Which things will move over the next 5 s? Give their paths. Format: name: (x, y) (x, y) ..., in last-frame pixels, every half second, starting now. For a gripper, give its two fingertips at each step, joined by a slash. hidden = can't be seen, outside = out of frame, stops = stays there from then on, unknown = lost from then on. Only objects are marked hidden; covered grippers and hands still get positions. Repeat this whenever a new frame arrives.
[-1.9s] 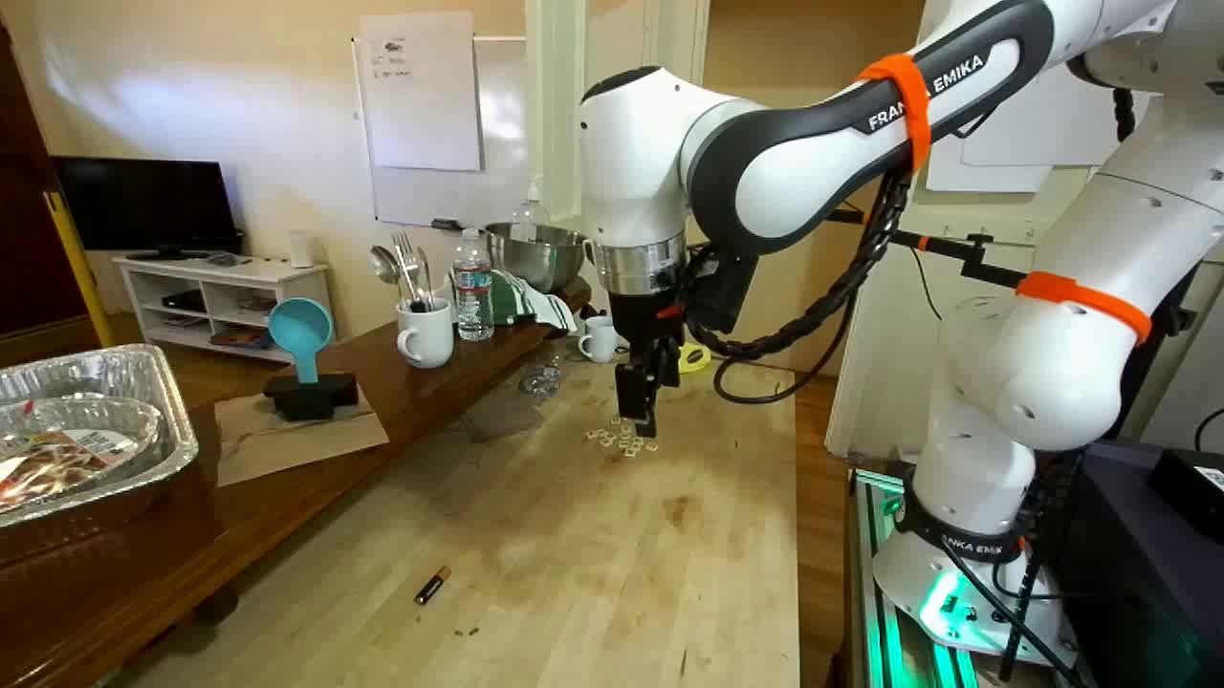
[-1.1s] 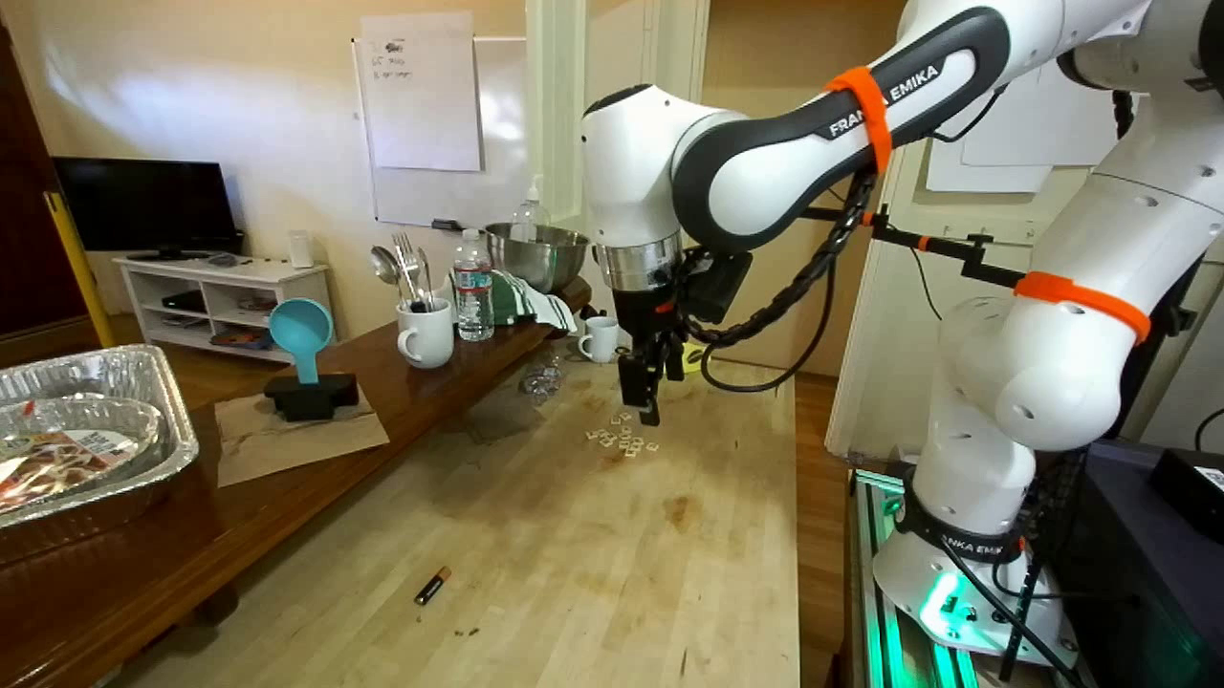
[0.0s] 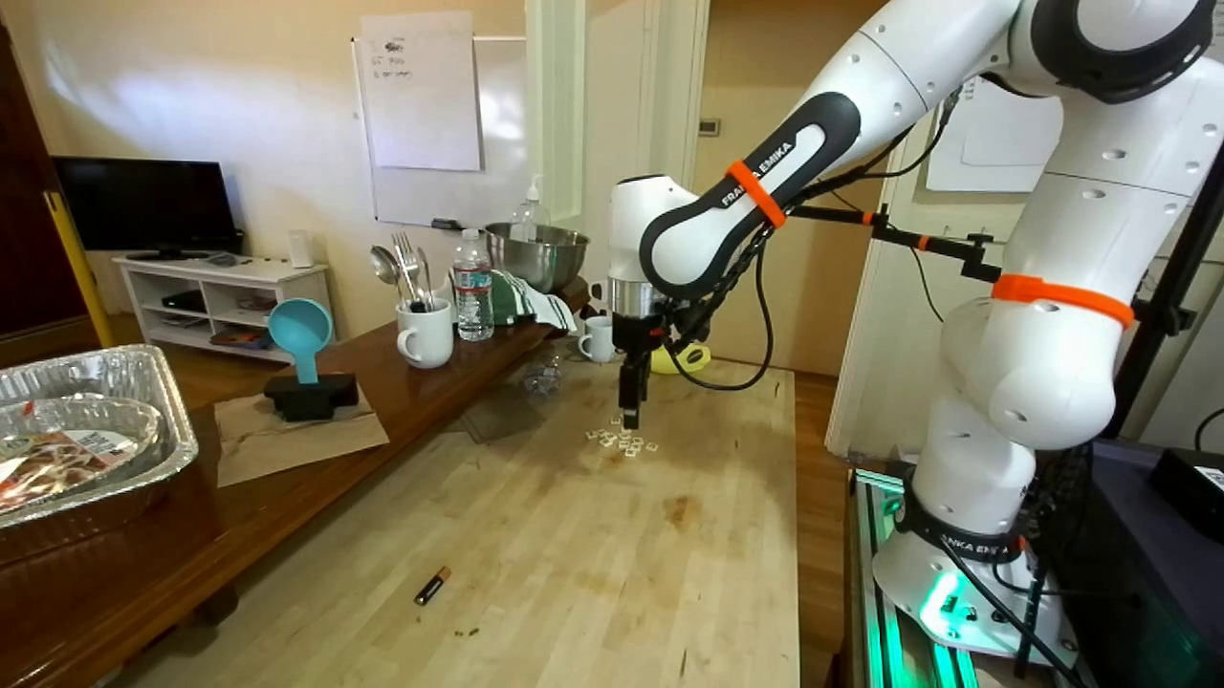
white letter tile: (624, 443) (624, 443) (624, 443) (624, 443) (624, 443) (624, 443) (621, 445) (615, 450) (608, 457) (601, 465) (595, 474)
gripper: (640, 400)/(633, 426) (637, 398)/(629, 425) (629, 414)/(621, 430) (625, 427)/(624, 428) (626, 432)/(626, 432) (625, 438)/(625, 439) (620, 440)/(619, 441) (614, 445)/(614, 445) (608, 452)/(608, 452) (601, 459)/(601, 460) (593, 470)/(593, 470)

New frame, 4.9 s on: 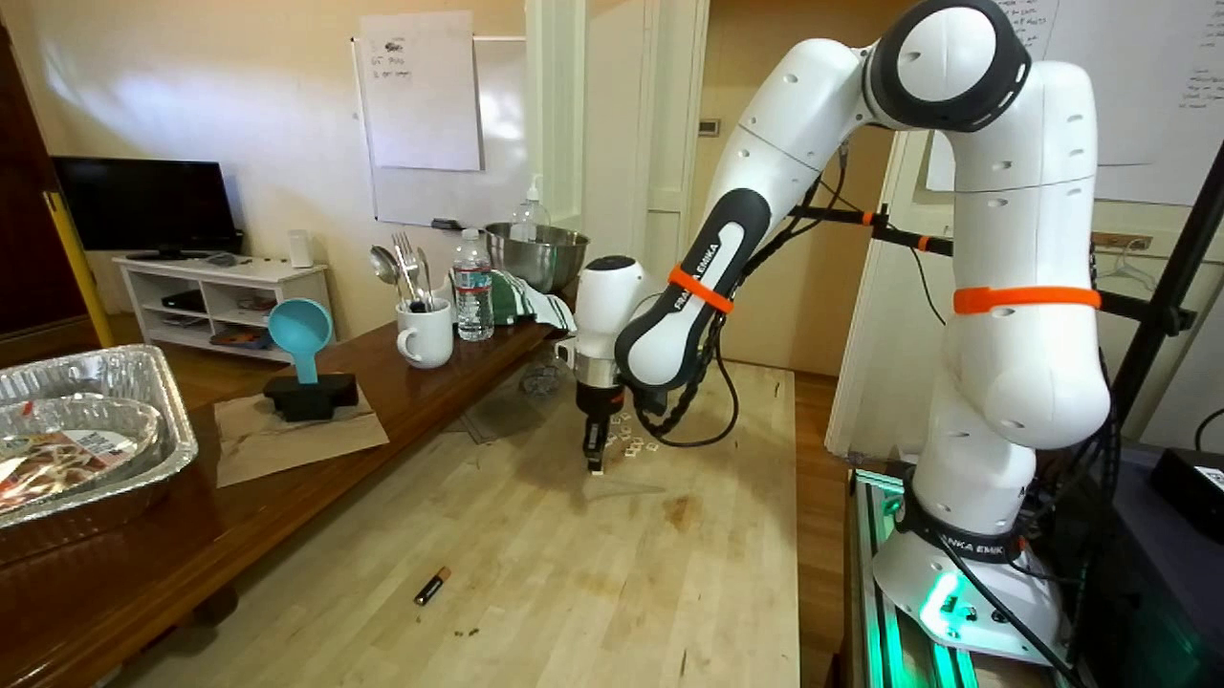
white letter tile: (627, 438) (627, 438) (627, 438) (627, 438) (627, 438) (627, 438) (627, 438) (625, 441) (621, 447) (617, 453) (612, 459)
gripper: (595, 467)/(595, 467) (589, 476)/(589, 476) (591, 471)/(591, 471) (593, 458)/(593, 458) (611, 437)/(611, 438) (625, 430)/(625, 431) (630, 433)/(630, 433) (627, 434)/(627, 435) (623, 440)/(623, 440) (622, 448)/(622, 449) (615, 455)/(615, 456)

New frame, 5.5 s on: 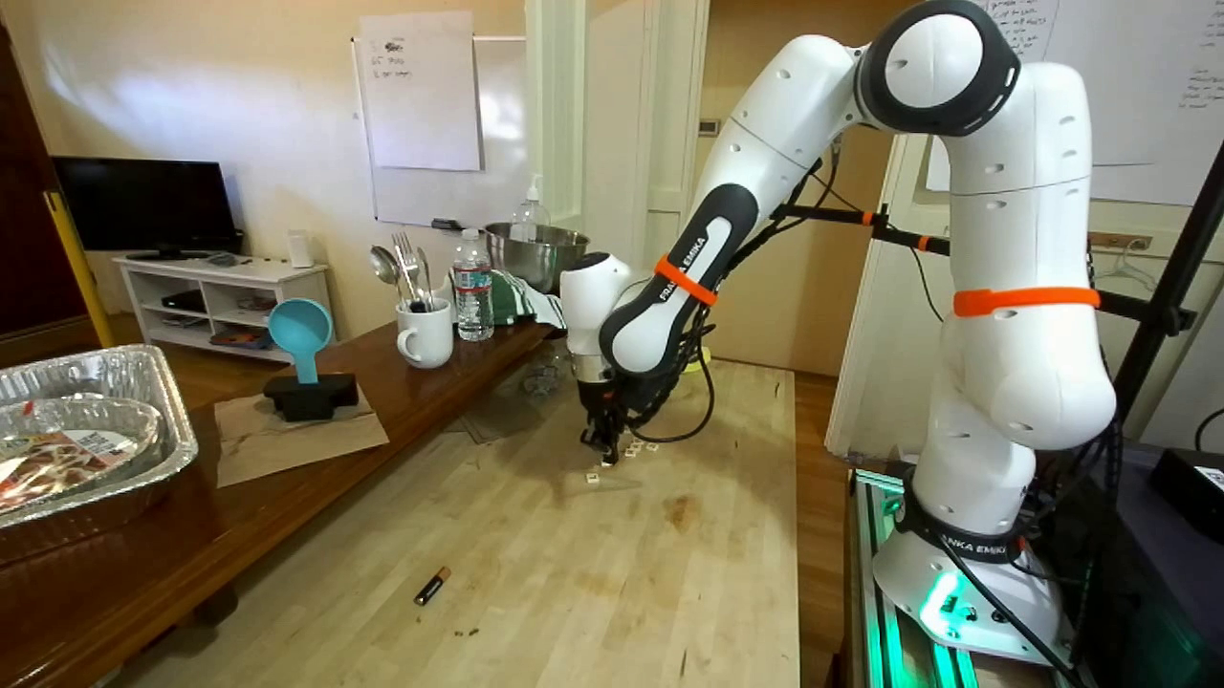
gripper: (612, 460)/(612, 460) (604, 467)/(604, 467) (600, 470)/(600, 471) (599, 471)/(599, 472) (599, 472)/(598, 472) (598, 473)/(598, 473) (598, 473)/(598, 473) (596, 470)/(596, 471) (594, 457)/(594, 457) (607, 444)/(606, 444) (626, 436)/(626, 436)

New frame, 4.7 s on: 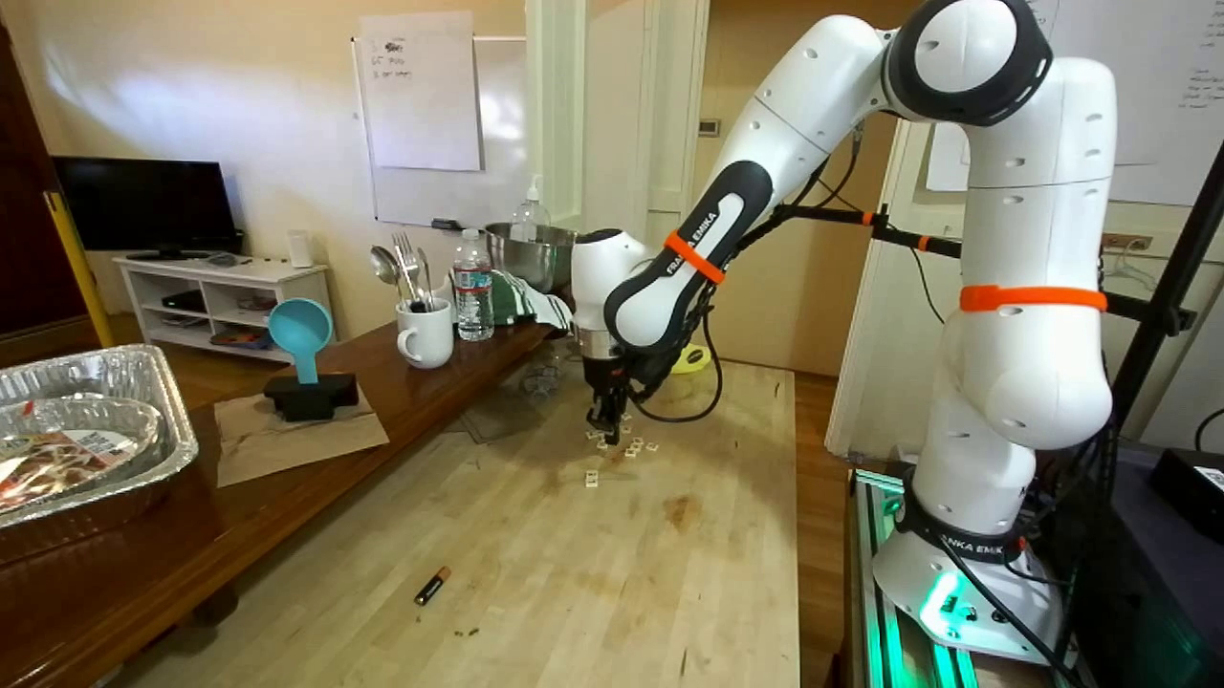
white letter tile: (633, 447) (633, 447) (633, 447) (633, 447) (633, 447) (633, 447) (633, 447) (630, 447) (626, 447) (616, 449) (608, 453)
gripper: (613, 441)/(613, 441) (633, 434)/(633, 434) (639, 434)/(639, 434) (644, 436)/(644, 436) (645, 437)/(645, 437) (639, 435)/(639, 435) (635, 439)/(635, 439) (637, 443)/(637, 443) (630, 443)/(630, 443) (620, 443)/(620, 443) (612, 448)/(612, 449)

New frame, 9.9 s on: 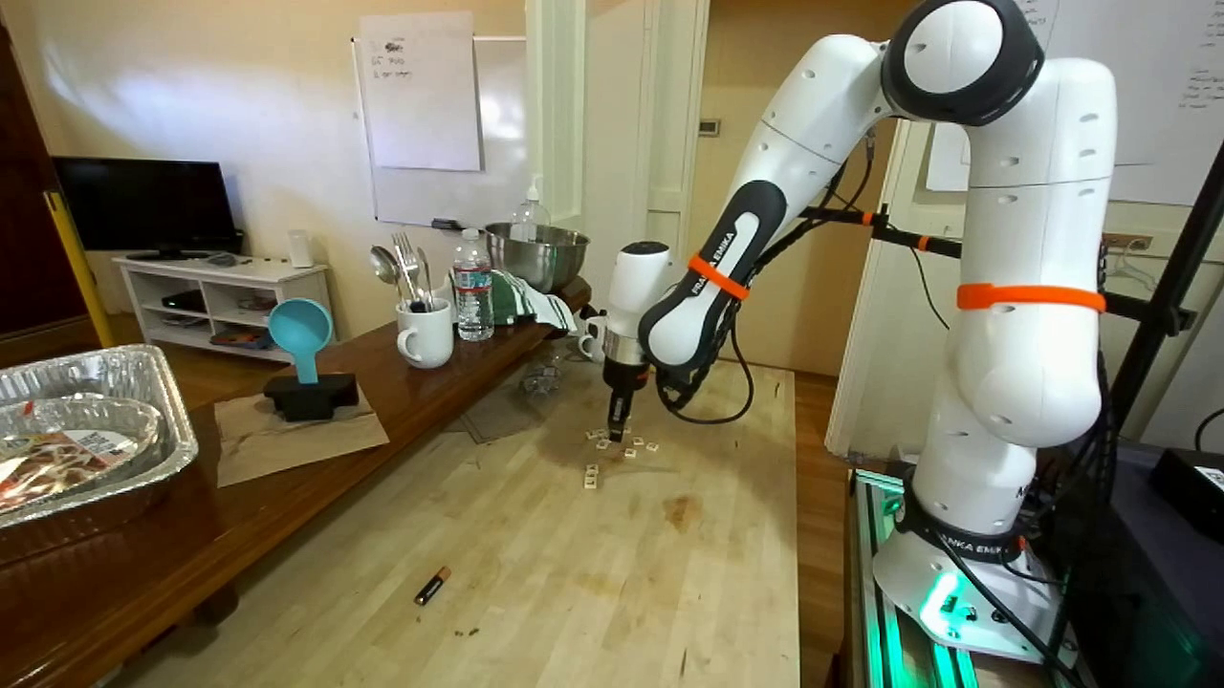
white letter tile: (639, 441) (639, 442) (639, 443) (638, 444) (629, 447) (619, 450) (610, 453) (603, 457) (600, 460) stops
gripper: (615, 439)/(615, 440) (633, 432)/(633, 432) (639, 434)/(639, 435) (641, 438)/(641, 438) (632, 439)/(632, 440) (621, 445)/(621, 445) (613, 449)/(612, 449) (606, 453)/(606, 453) (602, 456)/(602, 456) stops

